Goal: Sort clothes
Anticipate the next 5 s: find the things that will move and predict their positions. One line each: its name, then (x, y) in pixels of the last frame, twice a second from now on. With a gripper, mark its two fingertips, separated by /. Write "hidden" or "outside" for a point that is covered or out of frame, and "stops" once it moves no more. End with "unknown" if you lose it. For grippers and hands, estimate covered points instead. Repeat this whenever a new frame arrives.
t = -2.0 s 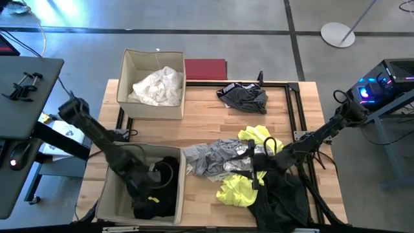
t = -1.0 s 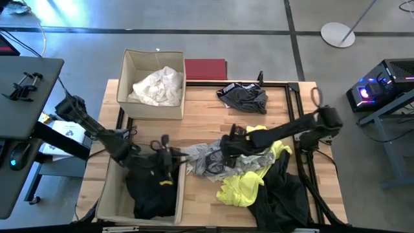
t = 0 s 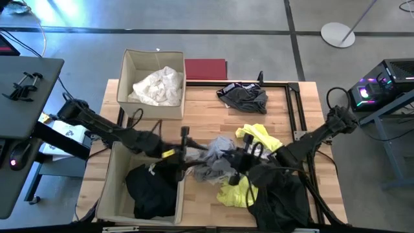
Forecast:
gray garment: (215, 159) (216, 160) (218, 157) (219, 150) (201, 81) (145, 62) (152, 71) (160, 83) stops
robot's left gripper: (210, 151)/(208, 162) (226, 146)/(225, 159) (225, 150)/(225, 151) (227, 128)/(227, 128) (195, 45)/(195, 45) outside (161, 37)/(161, 37) (152, 67)/(152, 67) (158, 74)/(158, 74) (150, 58)/(155, 62) (154, 90)/(155, 92)
robot's right gripper: (220, 151)/(220, 150) (220, 153)/(220, 153) (221, 154)/(222, 154) (243, 166)/(245, 155) (244, 164)/(249, 155) (246, 161)/(252, 153) stops

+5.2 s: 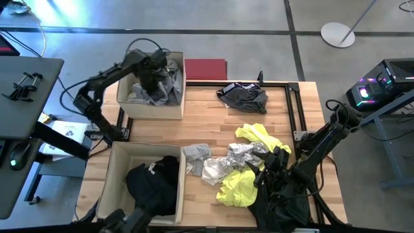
dark gray boxer briefs: (243, 97) (243, 97) (243, 97) (243, 97) (241, 98) (235, 107) (225, 129) (223, 143) (217, 143) (203, 140) (190, 136)
robot's left gripper: (150, 93)/(152, 94) (143, 71)/(144, 72) (155, 82)/(157, 84) (169, 114)/(170, 117) (173, 127)/(173, 129) (183, 138)/(182, 141) (203, 143)/(202, 145) (222, 135)/(222, 146) (231, 144)/(229, 156) (230, 148)/(230, 149) (201, 125)/(201, 125)
robot's right gripper: (246, 161)/(251, 153) (246, 161)/(251, 153) (236, 138)/(242, 132) (251, 112)/(258, 109) (254, 114)/(255, 114) (236, 110)/(236, 110) (225, 121)/(225, 121) (226, 140)/(226, 140) (226, 141)/(226, 141) (226, 145)/(226, 143) (232, 160)/(232, 149)

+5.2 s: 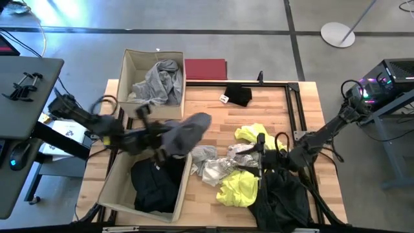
dark gray boxer briefs: (185, 135) (169, 149) (154, 166) (152, 177) (156, 179) (155, 180) (155, 180) (155, 180) (155, 178) (153, 178) (151, 179)
robot's left gripper: (177, 131)/(177, 131) (155, 143)/(155, 143) (144, 164)/(144, 164) (142, 167)/(142, 167) (156, 175)/(156, 175) (155, 185)/(155, 185) (158, 187)/(158, 187) (156, 186)/(156, 193) (170, 160)/(168, 169) (165, 135)/(166, 143) (158, 143)/(158, 144)
robot's right gripper: (236, 165)/(236, 155) (234, 172)/(234, 161) (234, 172)/(234, 161) (234, 173)/(234, 162) (234, 173)/(234, 162) (234, 173)/(234, 162) (231, 176)/(232, 166) stops

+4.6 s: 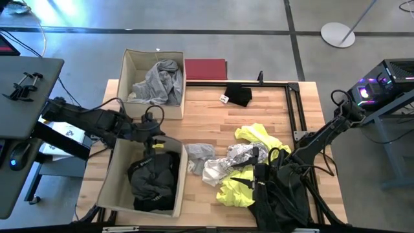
gray and white patterned garment: (243, 159) (243, 159) (243, 159) (242, 159) (236, 153) (234, 148) (231, 150) (228, 151) (224, 149) (201, 133) (168, 79)
robot's left gripper: (164, 136)/(165, 143) (158, 143)/(157, 144) (169, 129)/(169, 131) (185, 149)/(185, 151) (194, 156)/(194, 158) (200, 150)/(200, 152) (215, 135)/(214, 148) (229, 148)/(228, 159) (227, 157)/(227, 157) (190, 121)/(190, 121) (169, 43)/(169, 43)
robot's right gripper: (231, 178)/(231, 168) (231, 178)/(231, 168) (233, 176)/(233, 166) (247, 165)/(249, 158) (239, 152)/(239, 151) (235, 132)/(235, 132) (228, 136)/(228, 136) (223, 141)/(223, 141) (224, 144)/(225, 141) (237, 149)/(241, 140) (241, 148)/(246, 141)

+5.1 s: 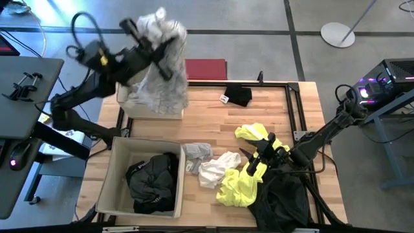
gray and white patterned garment: (162, 68) (169, 44) (160, 42) (143, 59) (149, 83) stops
black sock with white tag: (237, 95) (237, 95) (237, 95) (237, 95) (237, 95) (237, 95) (237, 95) (237, 95) (237, 95) (234, 100) (225, 117)
robot's left gripper: (173, 30)/(173, 30) outside (138, 2)/(138, 2) (114, 7)/(114, 7) (159, 68)/(159, 68) (157, 83)/(158, 84) (149, 69)/(154, 74) (162, 88)/(165, 95) (178, 121)/(177, 129) (182, 133)/(180, 143) (200, 140)/(200, 149)
robot's right gripper: (240, 149)/(245, 141) (239, 150)/(244, 143) (239, 150)/(244, 143) (239, 150)/(243, 143) (238, 151)/(243, 143) (238, 151)/(243, 144) (238, 151)/(243, 144) (242, 130)/(248, 125) (239, 107)/(246, 102) (241, 105)/(243, 104) (228, 117)/(228, 117)

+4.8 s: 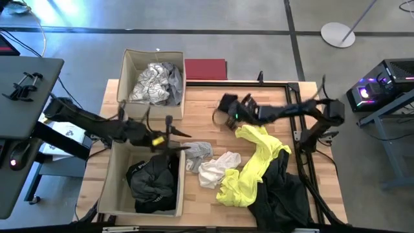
black sock with white tag: (230, 106) (217, 134) (212, 148) (208, 151) (191, 158) (167, 171) (151, 179) (142, 183) stops
robot's left gripper: (192, 138)/(191, 147) (211, 140)/(211, 150) (217, 139)/(217, 153) (215, 156)/(215, 157) (193, 157)/(193, 157) (155, 169)/(155, 169) (150, 182)/(150, 183) (147, 179)/(148, 186) (140, 178)/(141, 185) (168, 151)/(168, 161) (199, 158)/(201, 169)
robot's right gripper: (233, 111)/(233, 111) (223, 131)/(223, 131) (216, 146)/(216, 146) (218, 149)/(220, 143) (225, 152)/(228, 144) (226, 153)/(229, 145) (226, 153)/(229, 145) (226, 153)/(229, 145) (226, 153)/(229, 145) (227, 154)/(229, 146) (209, 157)/(211, 149)

